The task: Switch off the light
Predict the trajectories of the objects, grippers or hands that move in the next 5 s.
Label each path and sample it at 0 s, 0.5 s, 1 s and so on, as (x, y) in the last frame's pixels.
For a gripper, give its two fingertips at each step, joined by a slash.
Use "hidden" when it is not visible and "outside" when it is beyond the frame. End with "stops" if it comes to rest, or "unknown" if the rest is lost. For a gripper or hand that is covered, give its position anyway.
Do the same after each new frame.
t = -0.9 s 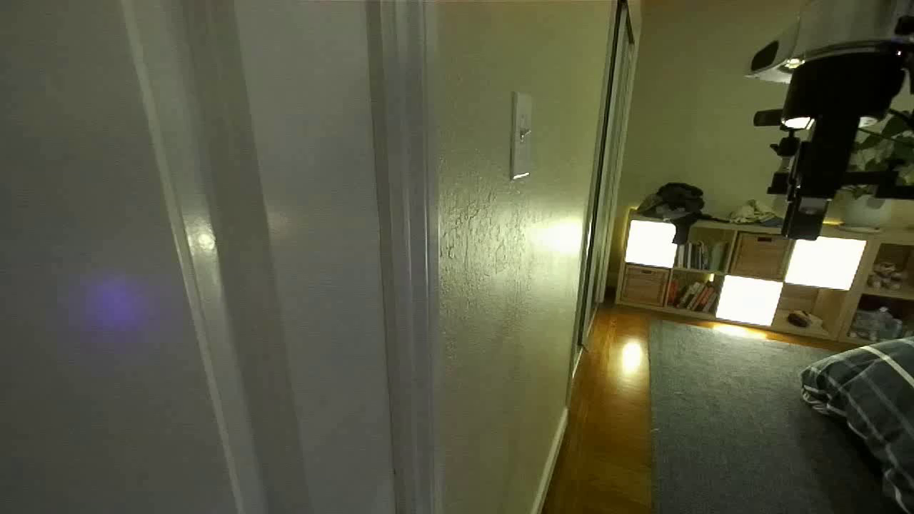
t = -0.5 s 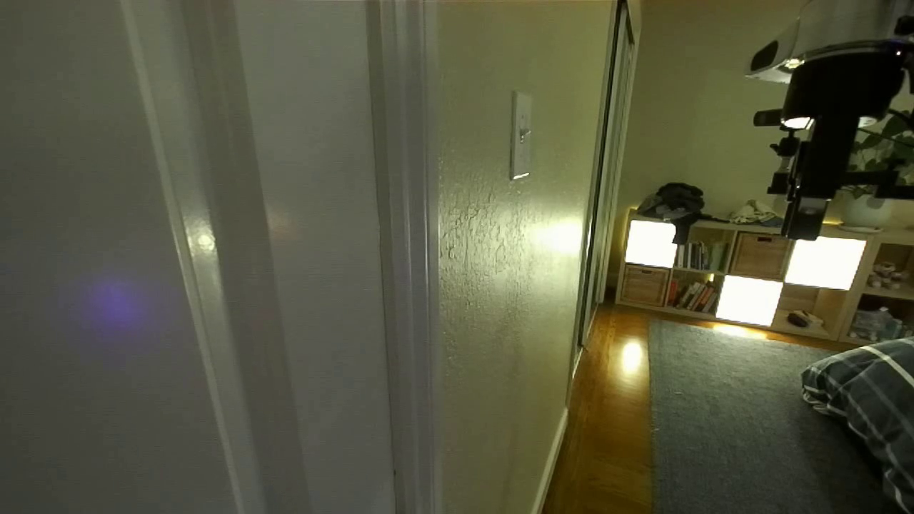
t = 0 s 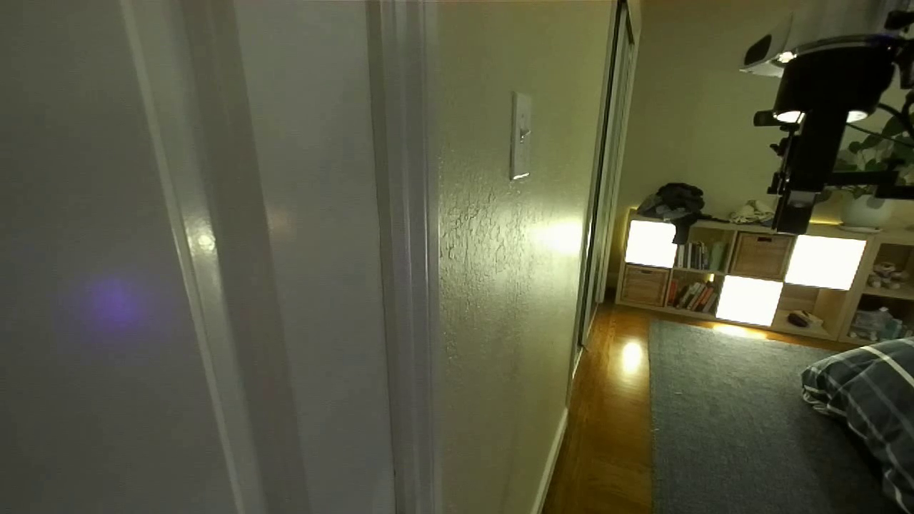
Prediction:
black robot gripper: (790, 233)/(783, 230) (720, 214)/(720, 212) (667, 204)/(675, 200) (623, 197)/(638, 190) (580, 175)/(598, 168) (545, 144)/(560, 141) (540, 135)/(551, 134) (535, 126)/(542, 126) (532, 128)/(537, 130) (531, 141)/(536, 143) (557, 159)/(563, 160)

